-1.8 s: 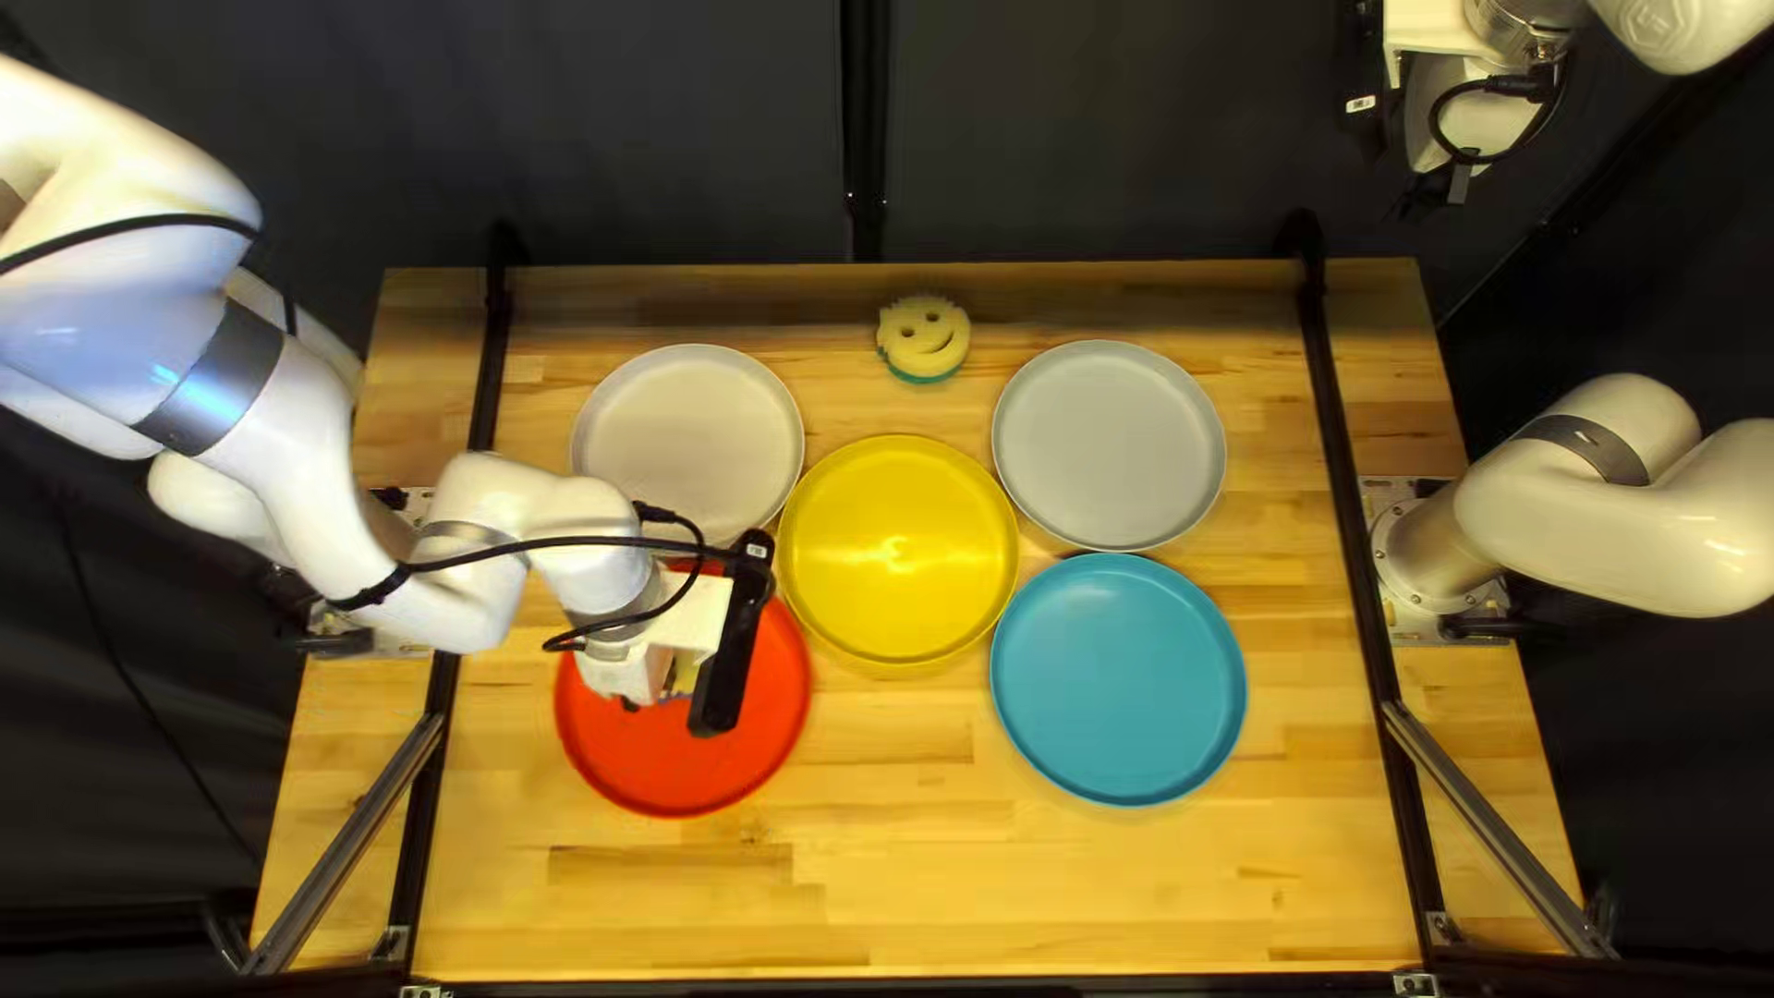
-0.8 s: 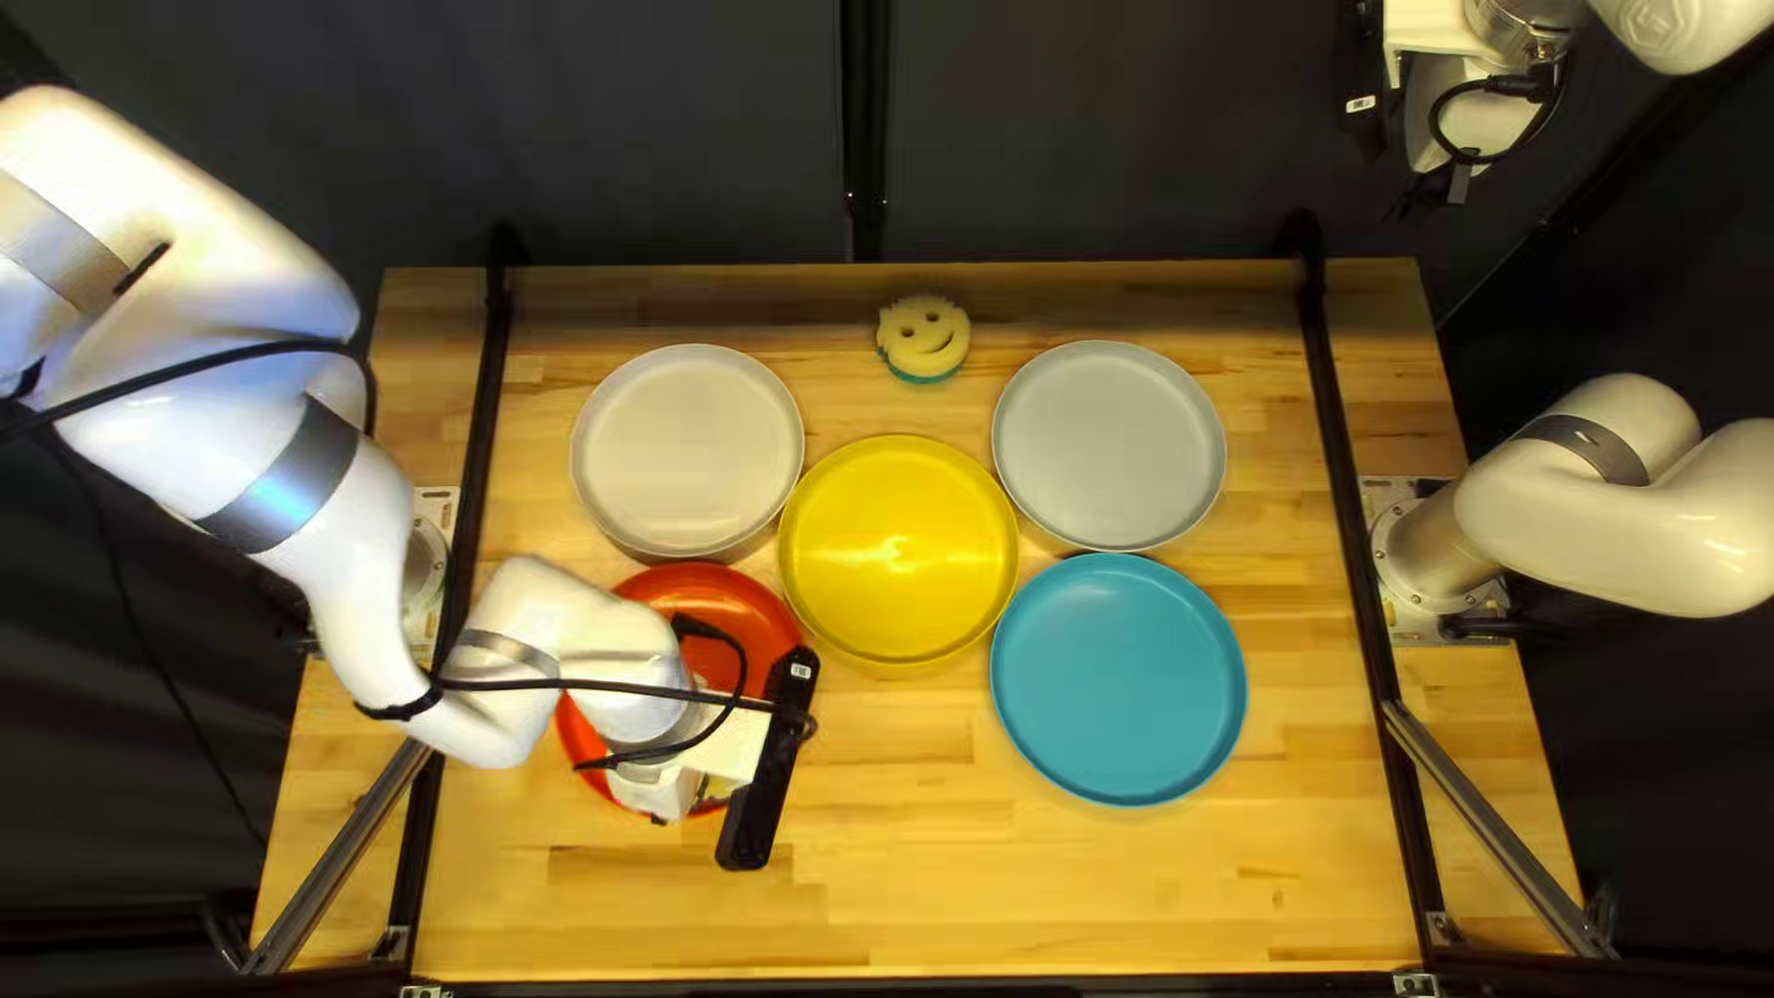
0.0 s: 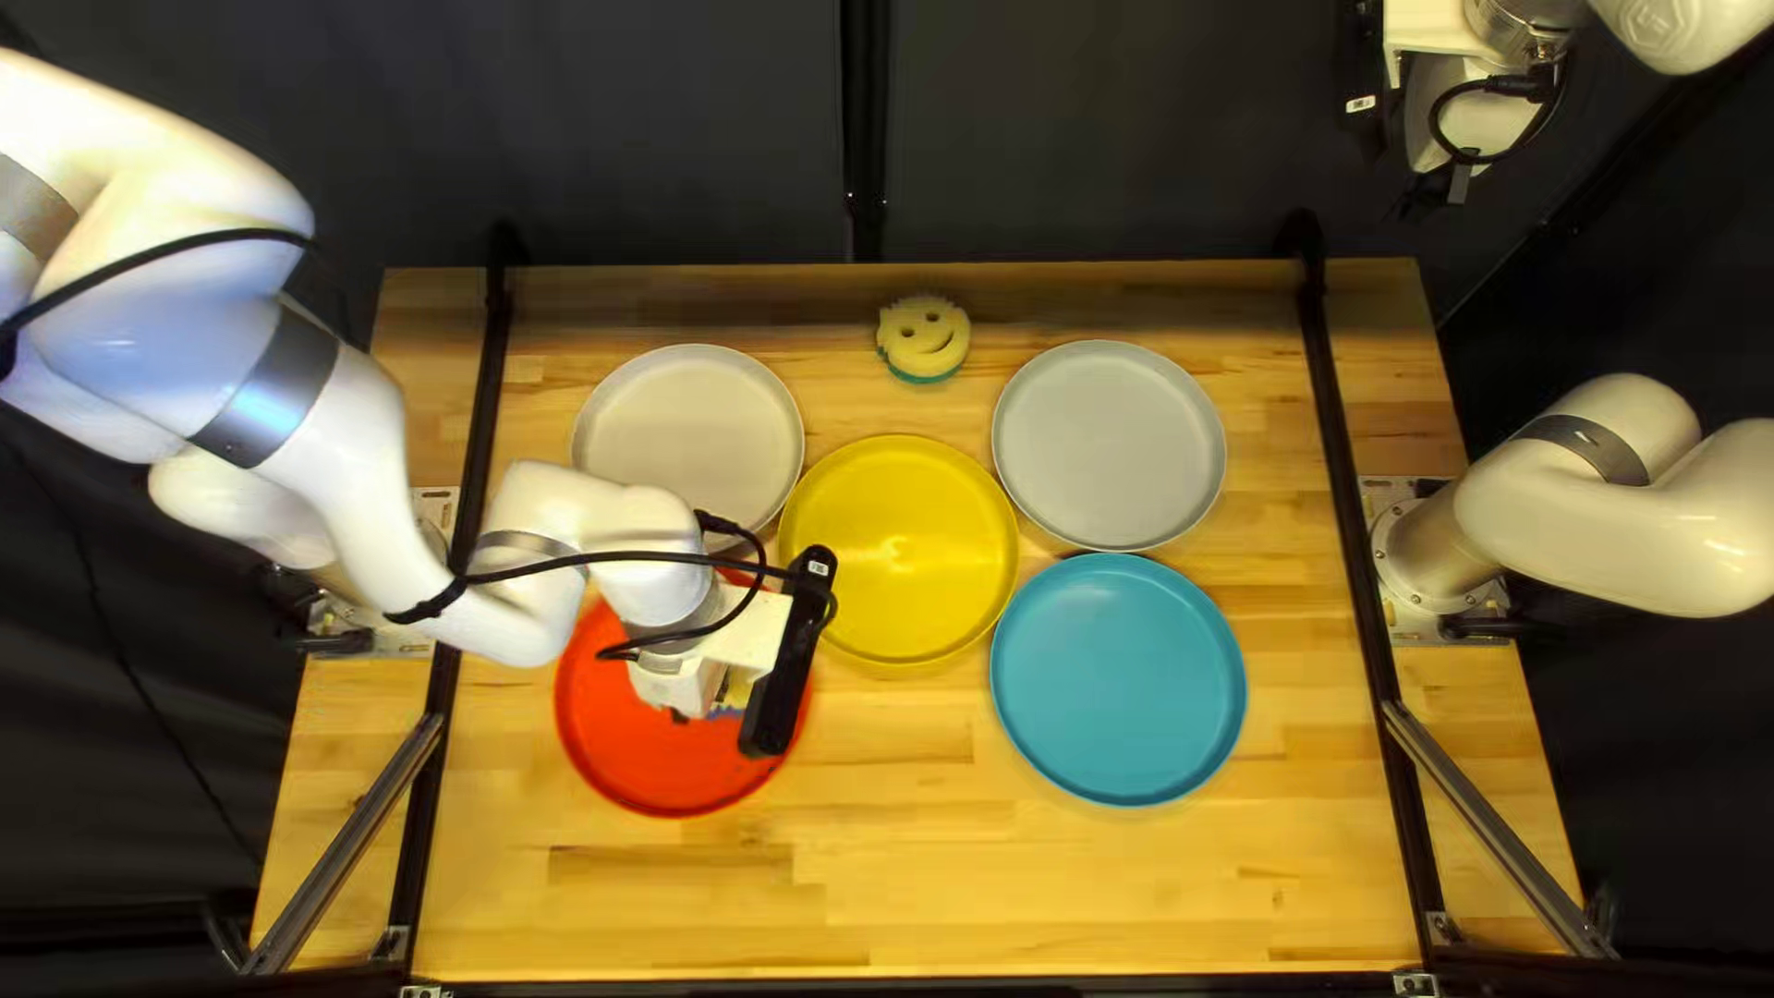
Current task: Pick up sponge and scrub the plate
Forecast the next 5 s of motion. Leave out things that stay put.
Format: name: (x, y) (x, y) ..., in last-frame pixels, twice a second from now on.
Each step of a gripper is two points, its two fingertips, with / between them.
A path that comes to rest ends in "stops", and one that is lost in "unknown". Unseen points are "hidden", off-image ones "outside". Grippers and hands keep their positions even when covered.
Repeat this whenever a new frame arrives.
yellow and blue smiley sponge: (718, 668) (690, 614) (689, 578) (688, 543) (690, 518) (697, 503) (711, 460) (726, 445) (715, 473) (693, 492) (693, 456)
robot's left gripper: (706, 688)/(706, 688) (677, 633)/(677, 633) (660, 532)/(660, 532) (669, 526)/(669, 526) (677, 540)/(677, 540) (686, 519)/(686, 519) (696, 478)/(696, 478) (729, 444)/(729, 444) (706, 492)/(706, 492) (675, 516)/(675, 516) (691, 459)/(691, 459)

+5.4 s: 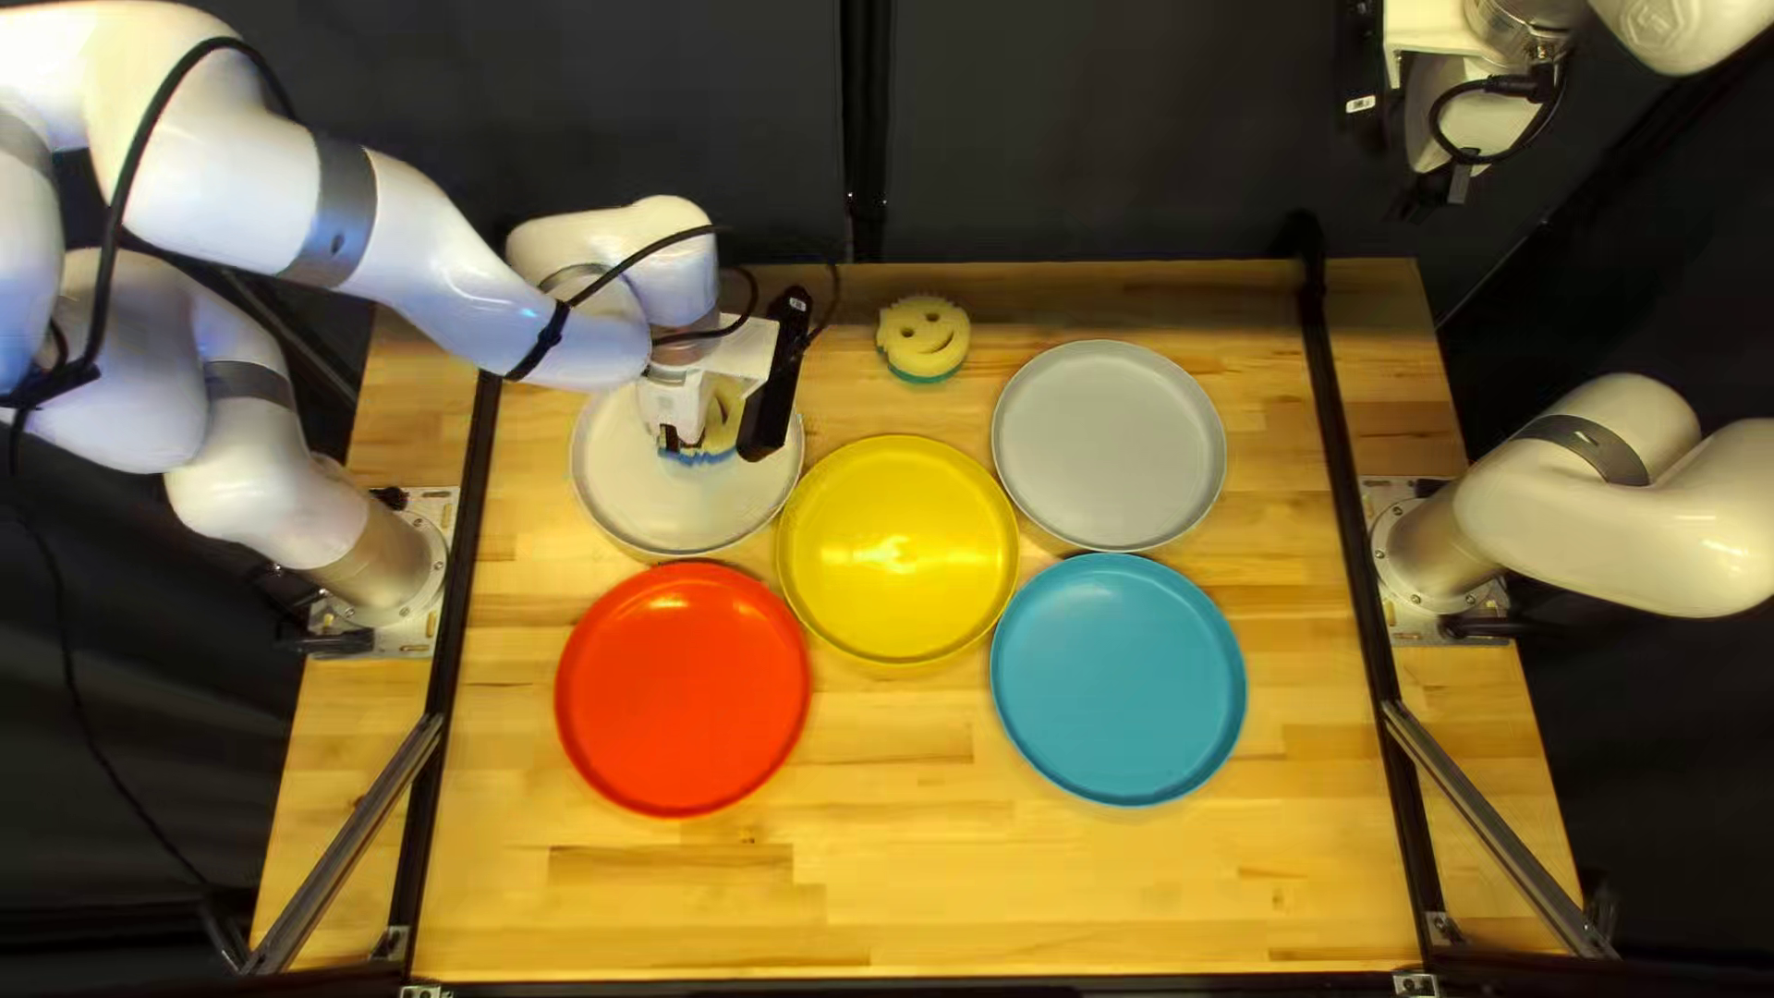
yellow and blue smiley sponge: (696, 419) (679, 489) (663, 497) (651, 452) (649, 438) (638, 478) (642, 440) (666, 417) (688, 448) (745, 504) (806, 550)
robot's left gripper: (686, 437)/(686, 437) (662, 519)/(662, 519) (645, 522)/(645, 522) (640, 473)/(640, 473) (641, 462)/(641, 462) (625, 508)/(625, 508) (633, 463)/(633, 463) (656, 424)/(656, 424) (674, 472)/(674, 472) (737, 519)/(737, 519) (803, 570)/(803, 570)

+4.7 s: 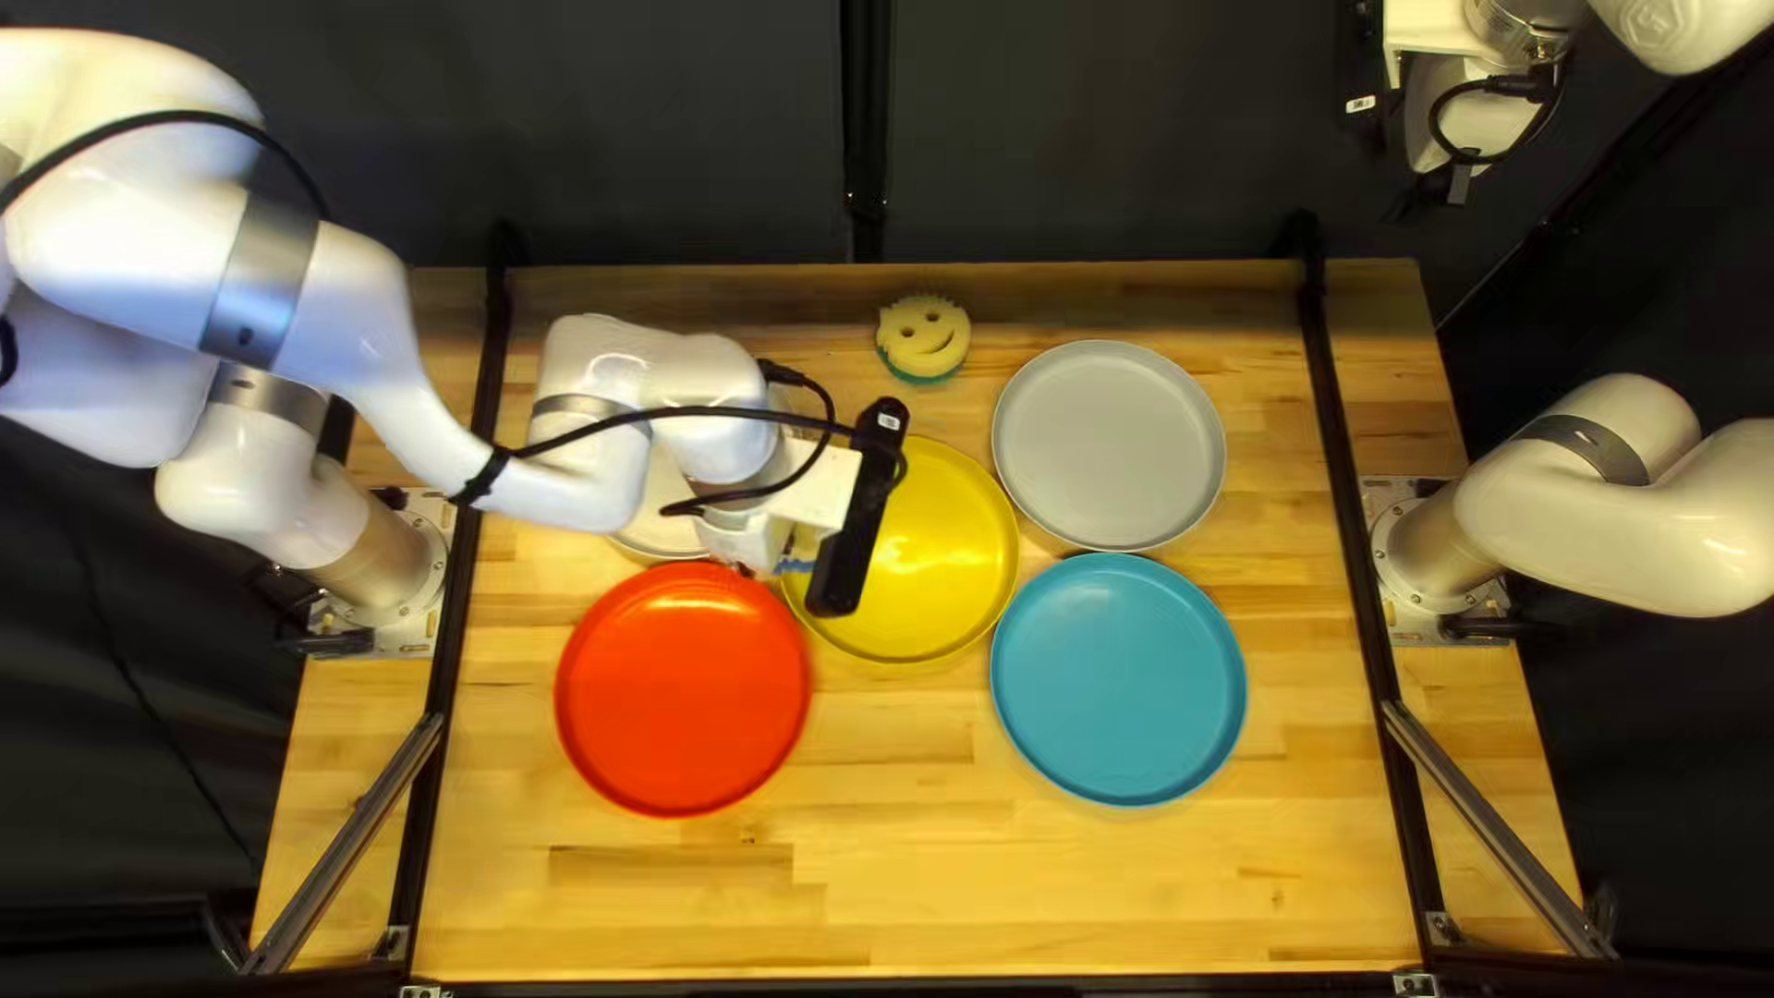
yellow and blue smiley sponge: (782, 530) (824, 567) (826, 532) (836, 505) (846, 554) (852, 567) (862, 525) (873, 529) (871, 579) (895, 544) (912, 527)
robot's left gripper: (771, 539)/(771, 539) (819, 582)/(819, 582) (815, 554)/(815, 554) (824, 525)/(824, 525) (826, 573)/(826, 573) (832, 591)/(832, 591) (849, 534)/(849, 534) (862, 554)/(862, 554) (854, 609)/(854, 609) (876, 563)/(876, 563) (898, 535)/(898, 535)

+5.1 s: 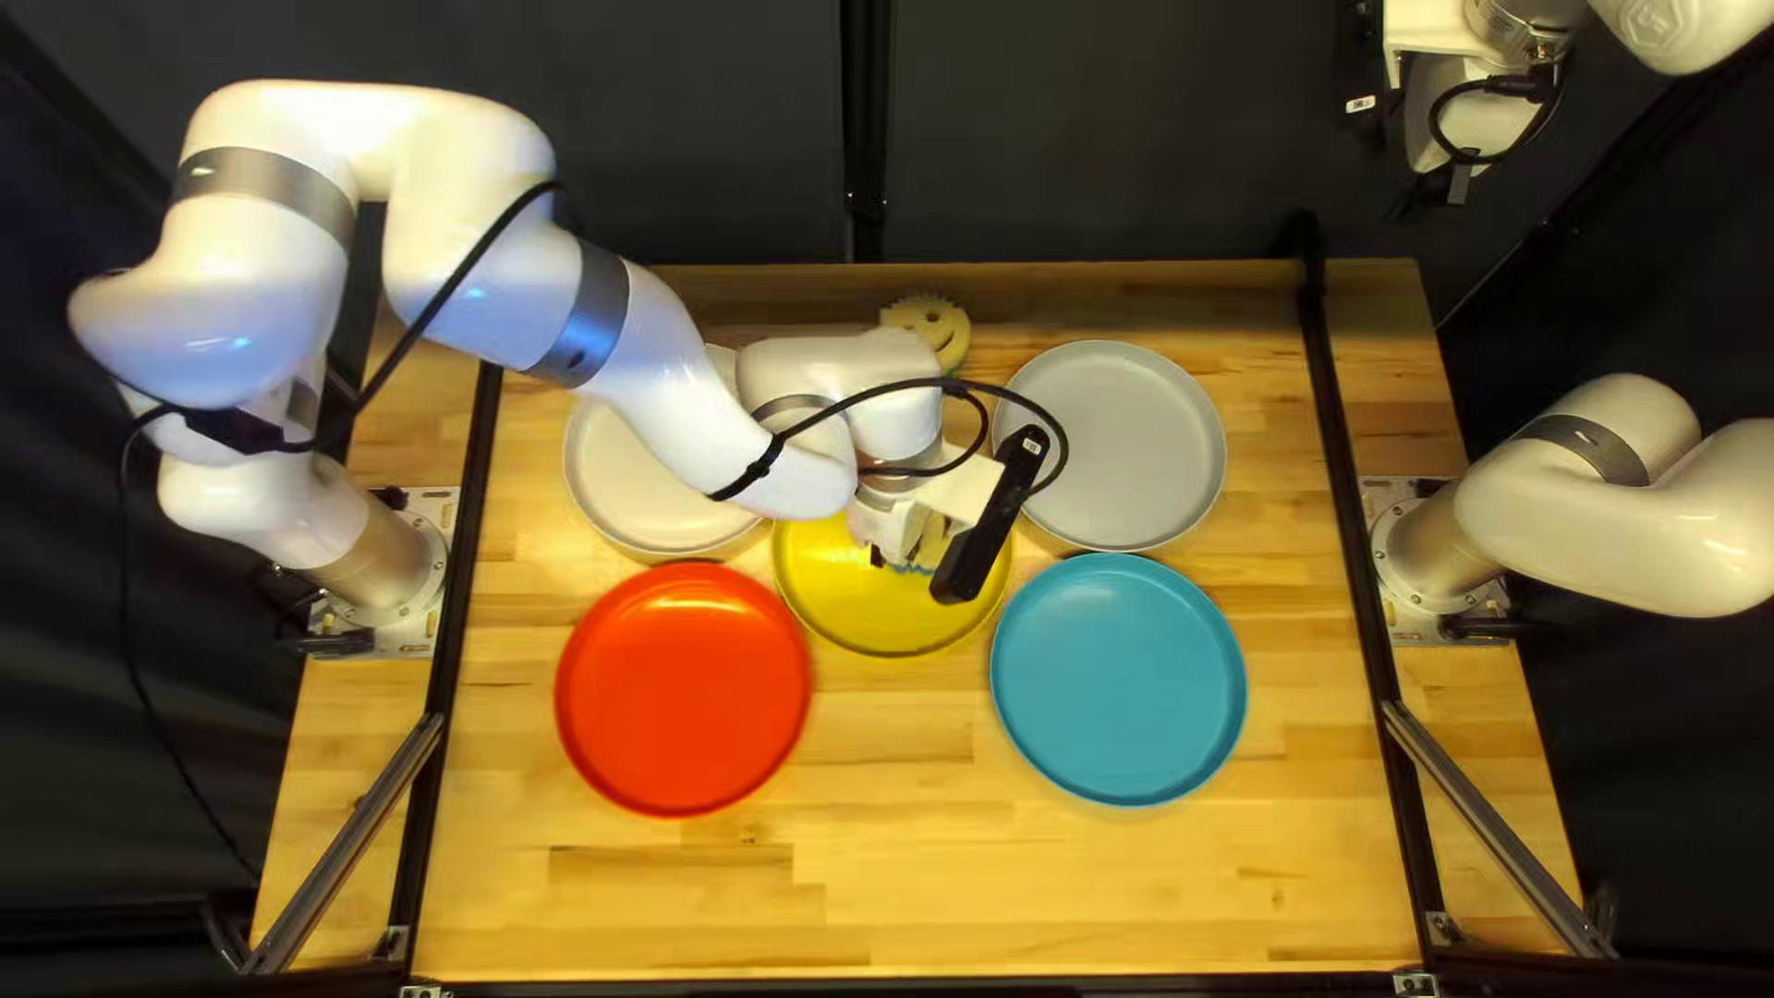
yellow and blue smiley sponge: (915, 527) (896, 573) (904, 561) (916, 529) (907, 540) (898, 551) (887, 543) (874, 506) (884, 585) (907, 698) (912, 755)
robot's left gripper: (898, 545)/(898, 545) (866, 597)/(866, 597) (883, 581)/(883, 581) (900, 539)/(900, 539) (899, 553)/(899, 553) (876, 595)/(876, 595) (873, 547)/(873, 547) (858, 524)/(858, 524) (864, 586)/(864, 586) (897, 703)/(897, 703) (894, 771)/(894, 771)

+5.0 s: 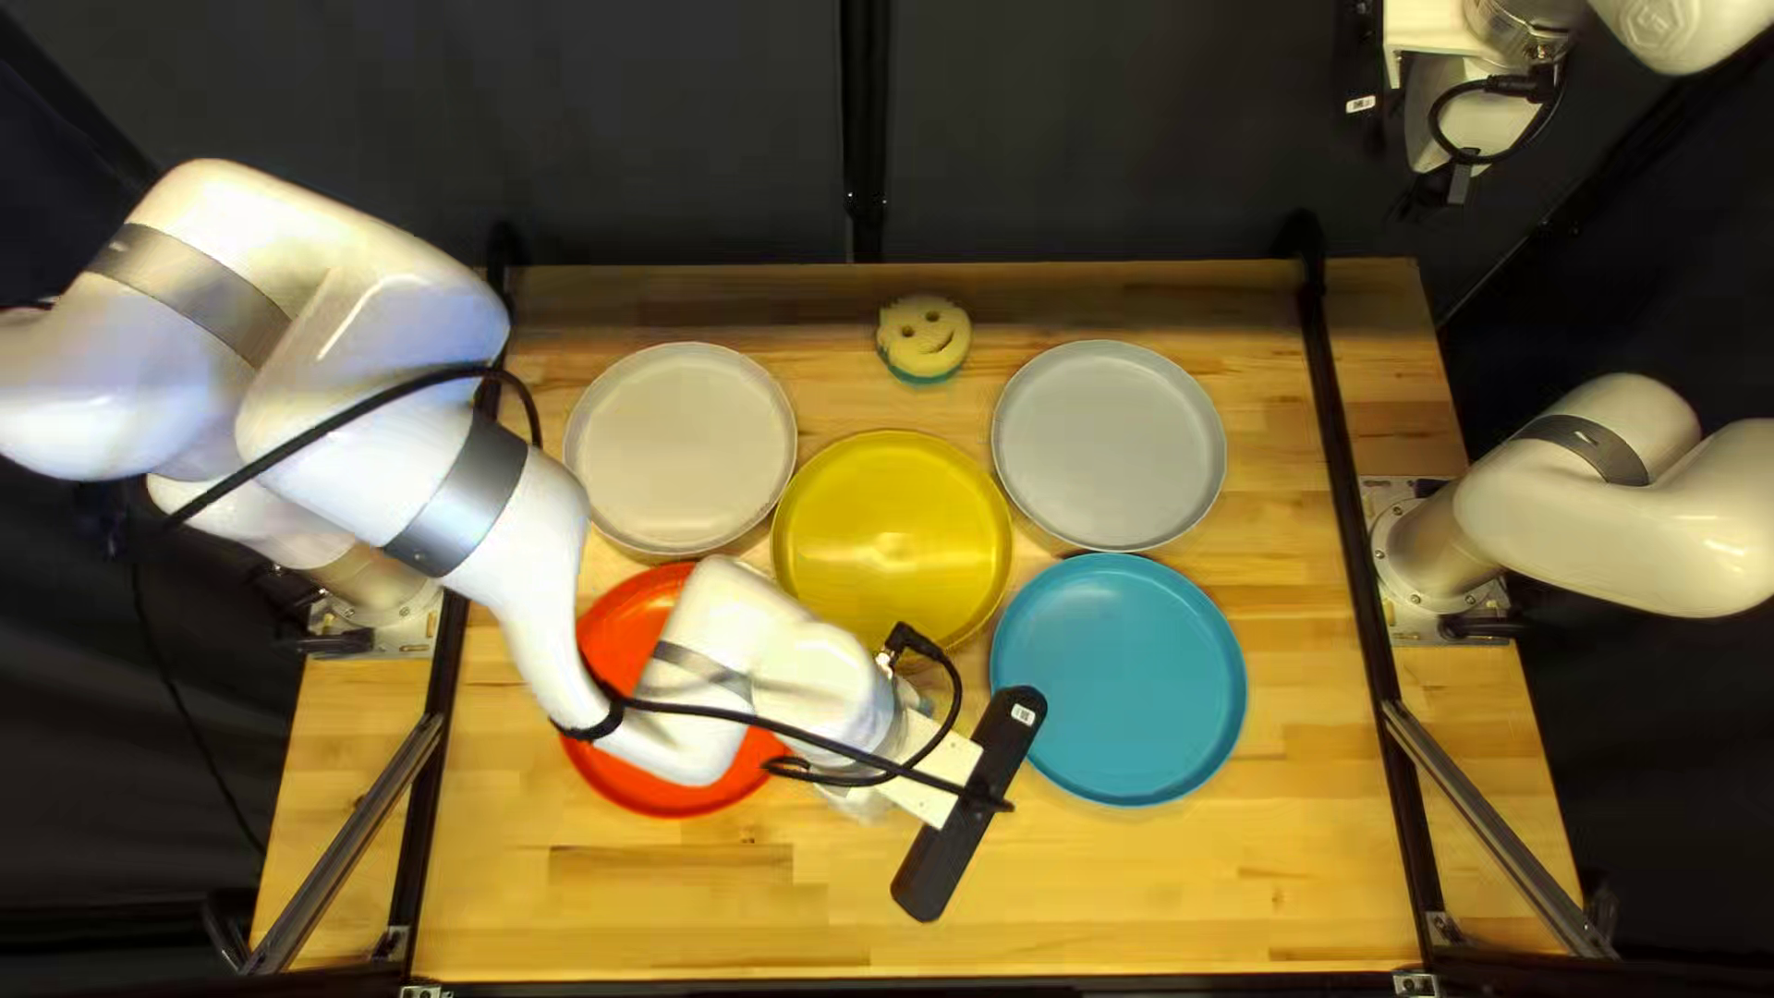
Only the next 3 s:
robot's left gripper: (894, 767)/(894, 767) (881, 781)/(881, 781) (903, 733)/(852, 824) (903, 707)/(853, 798) (825, 535)/(778, 621) (680, 341)/(637, 422) (533, 163)/(495, 247)

